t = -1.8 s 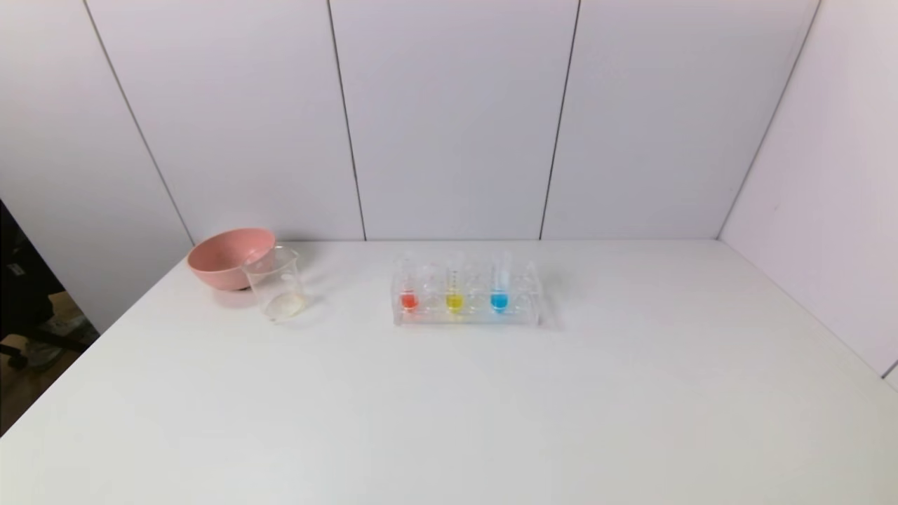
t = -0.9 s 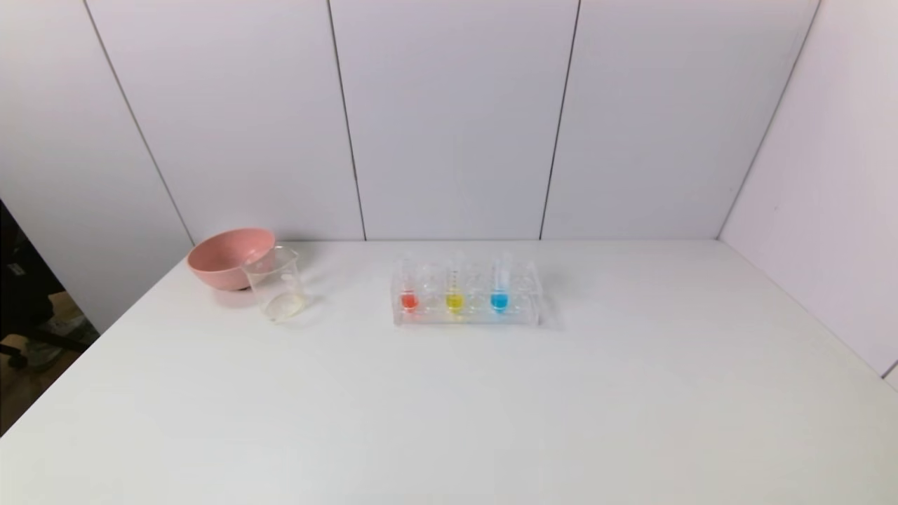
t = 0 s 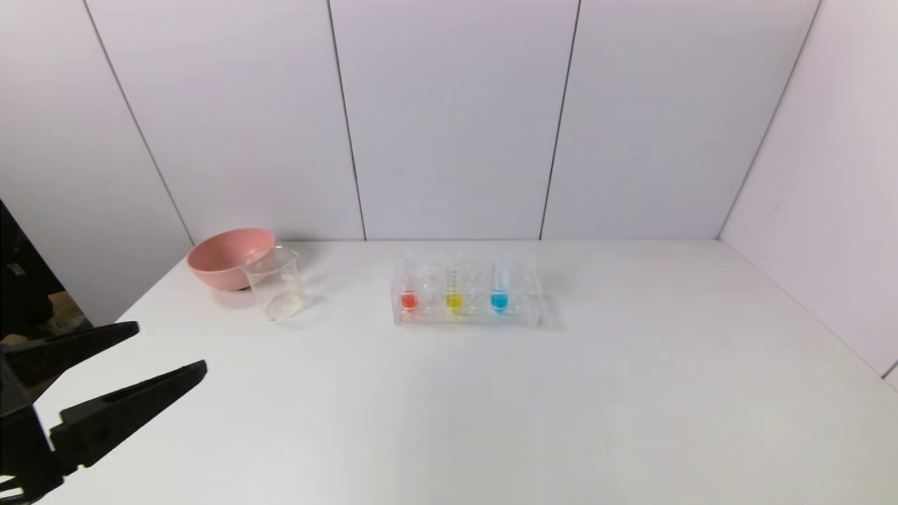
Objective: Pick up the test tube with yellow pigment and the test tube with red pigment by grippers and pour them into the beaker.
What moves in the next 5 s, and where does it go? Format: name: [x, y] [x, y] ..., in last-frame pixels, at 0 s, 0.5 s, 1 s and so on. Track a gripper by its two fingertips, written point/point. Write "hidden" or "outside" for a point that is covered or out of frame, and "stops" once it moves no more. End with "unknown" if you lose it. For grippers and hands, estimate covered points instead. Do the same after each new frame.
test tube with red pigment: [407, 285] [407, 285] [407, 285] hidden hidden hidden hidden hidden [379, 230] [284, 236] [171, 253]
robot's left gripper: [145, 329]/[204, 360] [278, 299]/[339, 315] [335, 281]/[404, 290] [363, 270]/[428, 274] [376, 269]/[436, 272] [385, 269]/[439, 271] [403, 272]/[418, 273] [403, 241]/[417, 242] [392, 215]/[407, 216] [273, 223]/[288, 224] [128, 240]/[140, 241]

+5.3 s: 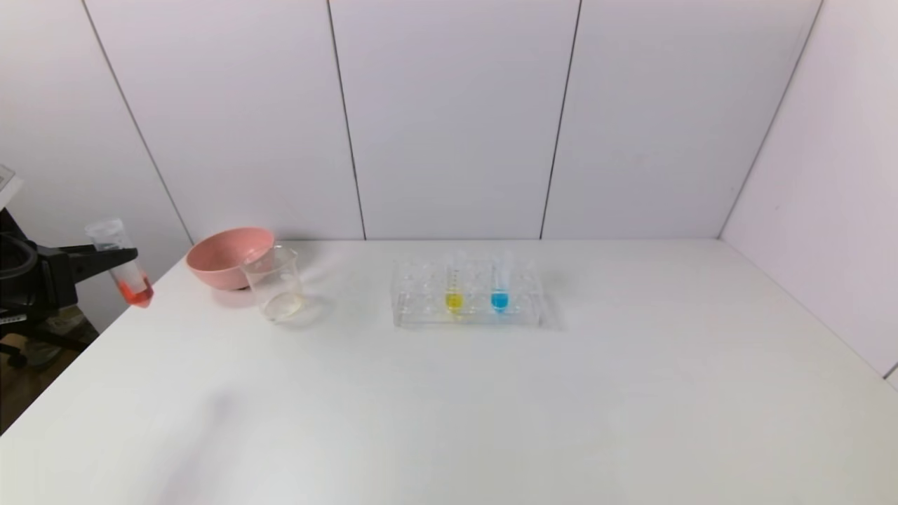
test tube with red pigment: [122, 264] [149, 263] [181, 265] [195, 251] [196, 238] [196, 234] [201, 239] [207, 247] [207, 245] [217, 229] [235, 205]
robot's left gripper: [112, 250]/[124, 252] [164, 246]/[173, 249] [195, 251]/[204, 258] [192, 238]/[200, 248] [202, 217]/[209, 228] [214, 218]/[218, 231] [220, 220]/[222, 233] [225, 239]/[225, 253] [215, 233]/[215, 247] [202, 231]/[201, 245] [217, 226]/[216, 240]

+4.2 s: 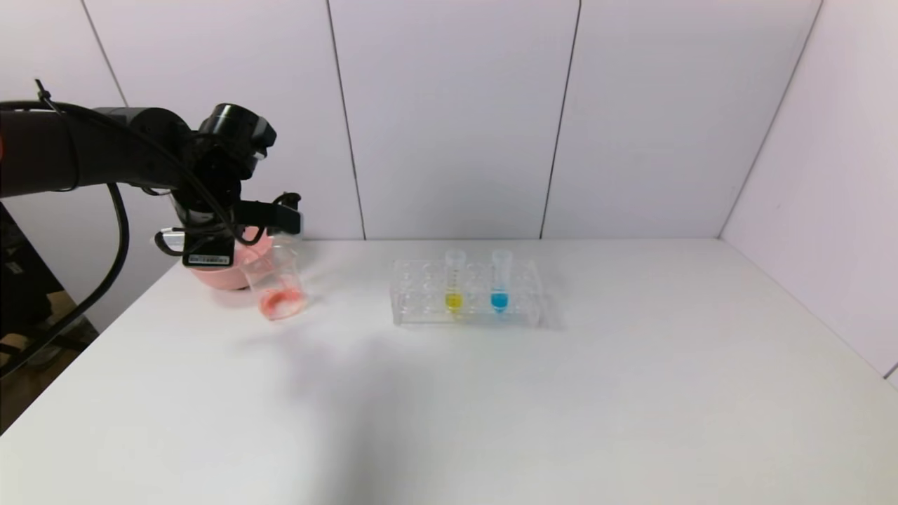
test tube with red pigment: [206, 243] [224, 219] [242, 196] [256, 175] [231, 191] [206, 208] [198, 226] [214, 242] [230, 249] [246, 255] [246, 255]
robot's left gripper: [213, 231]/[212, 245] [208, 229]/[206, 243] [231, 218]/[233, 232] [258, 159]/[271, 166] [213, 140]/[229, 140] [184, 169]/[199, 167] [193, 205]/[206, 203] [211, 216]/[223, 213] [202, 221]/[238, 213] [174, 188]/[235, 176] [218, 196]/[275, 191]

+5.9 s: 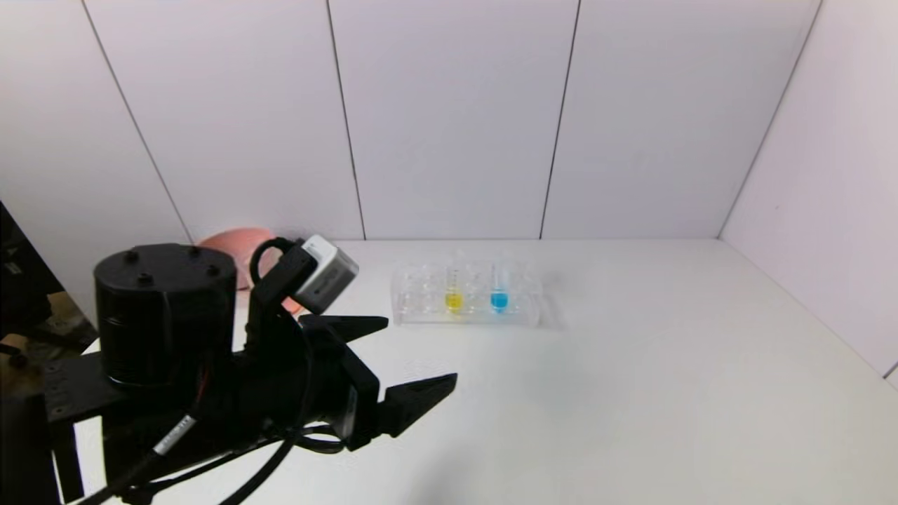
test tube with yellow pigment: [455, 283] [455, 283] hidden hidden hidden hidden hidden hidden hidden [269, 281] [204, 271]
robot's left gripper: [382, 324]/[443, 371] [418, 304]/[492, 324] [435, 288]/[502, 296] [428, 270]/[490, 275] [426, 262]/[485, 266] [441, 264]/[470, 266] [450, 253]/[463, 254] [446, 212]/[460, 214] [393, 228]/[407, 232] [253, 257]/[264, 261] [201, 245]/[209, 250]

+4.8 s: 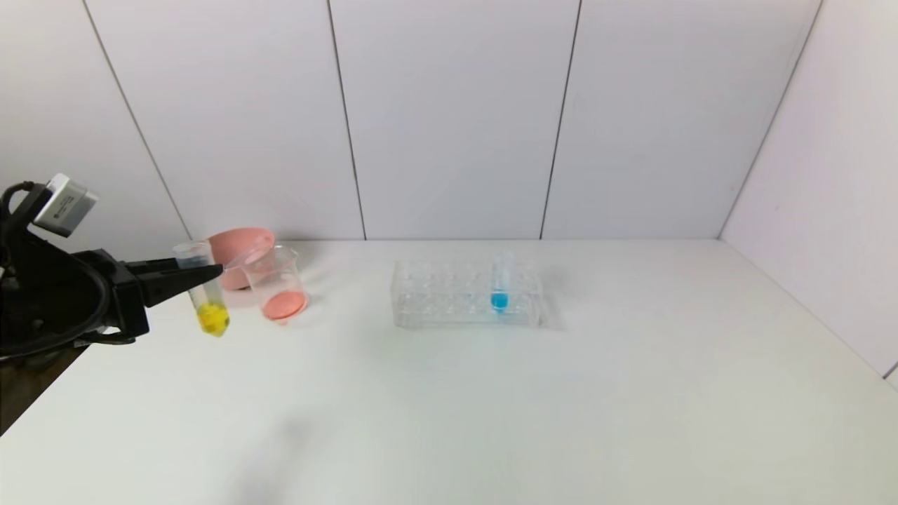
test tube with yellow pigment: [203, 288] [205, 247] [201, 256] [202, 265] [210, 260] [207, 258] [202, 257] [198, 251] [195, 247] [192, 244] [206, 232]
robot's left gripper: [201, 262]/[210, 267] [206, 222]/[214, 228] [207, 229]/[214, 235] [219, 249]/[224, 257] [227, 243]/[233, 253] [224, 244]/[229, 255] [222, 246]/[226, 258] [217, 239]/[220, 252] [210, 234]/[213, 247] [207, 231]/[208, 244] [221, 221]/[223, 235]

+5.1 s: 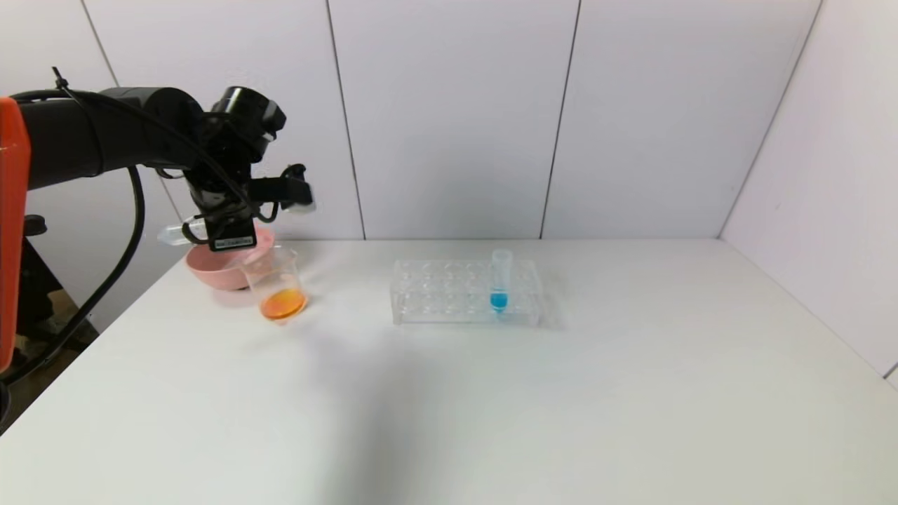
test tube with yellow pigment: [208, 230] [231, 202] [205, 230] [175, 232] [187, 227] [207, 237] [213, 246] [214, 257] stops
robot's left gripper: [226, 218]/[229, 232] [237, 183]/[249, 189] [204, 220]/[219, 221] [152, 193]/[169, 191] [188, 195]/[202, 192] [201, 204]/[219, 200] [180, 198]/[234, 187] [204, 171]/[270, 163] [86, 106]/[201, 126] outside outside

